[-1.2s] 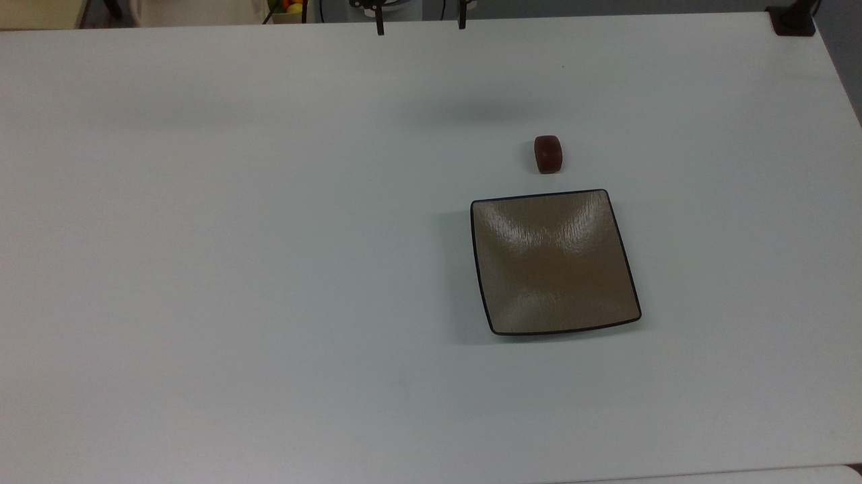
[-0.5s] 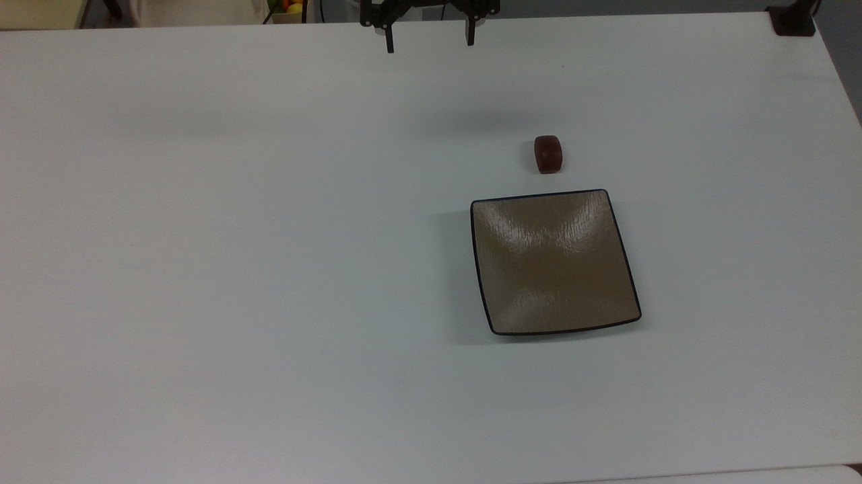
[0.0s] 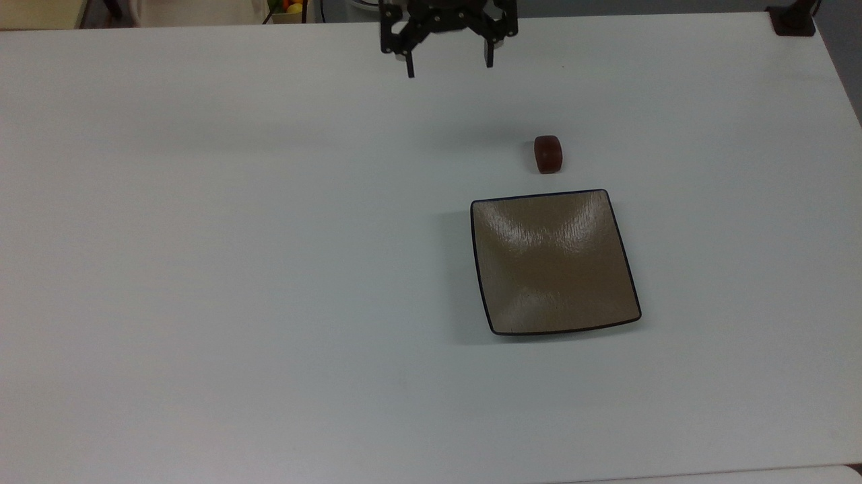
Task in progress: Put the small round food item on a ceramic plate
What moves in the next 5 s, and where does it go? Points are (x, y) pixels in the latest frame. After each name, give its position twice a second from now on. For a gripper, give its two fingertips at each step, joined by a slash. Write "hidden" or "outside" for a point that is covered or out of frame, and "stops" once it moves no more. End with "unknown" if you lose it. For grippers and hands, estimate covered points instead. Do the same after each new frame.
small reddish-brown food item: (548, 155) (548, 155) (548, 155) (548, 155) (548, 155) (546, 155) (543, 155) (546, 146) (548, 132) (544, 123) (542, 177)
gripper: (416, 73)/(486, 64) (457, 101)/(521, 94) (498, 131)/(558, 132) (520, 132)/(576, 132) (518, 142)/(571, 142) (516, 147)/(566, 146) (532, 152)/(548, 151) (544, 150)/(553, 150) (536, 121)/(548, 121) (532, 117)/(546, 116) (529, 176)/(544, 173)

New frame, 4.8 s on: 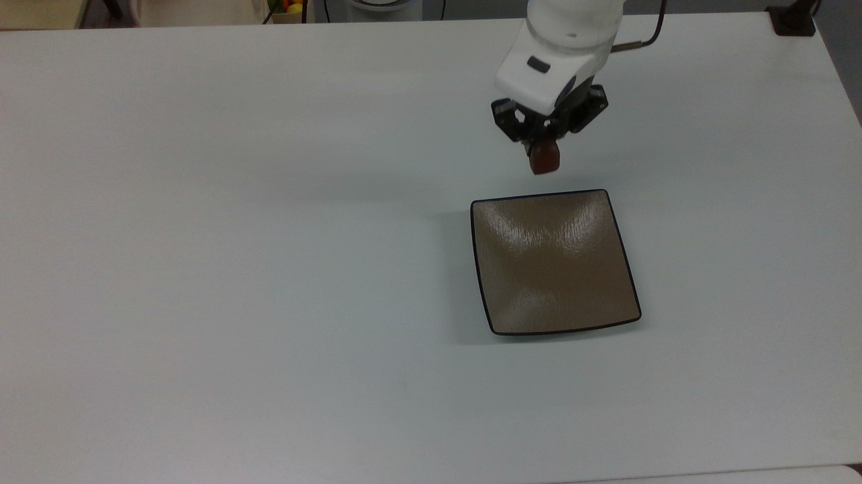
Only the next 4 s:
small reddish-brown food item: (543, 153) (542, 211) (547, 257) (549, 272) stops
gripper: (530, 148)/(545, 146) (532, 210)/(546, 208) (537, 255)/(551, 252) (533, 265)/(557, 261) (530, 260)/(588, 248) (504, 194)/(571, 184) (408, 49)/(484, 50) outside/(440, 2) (360, 18)/(435, 16)

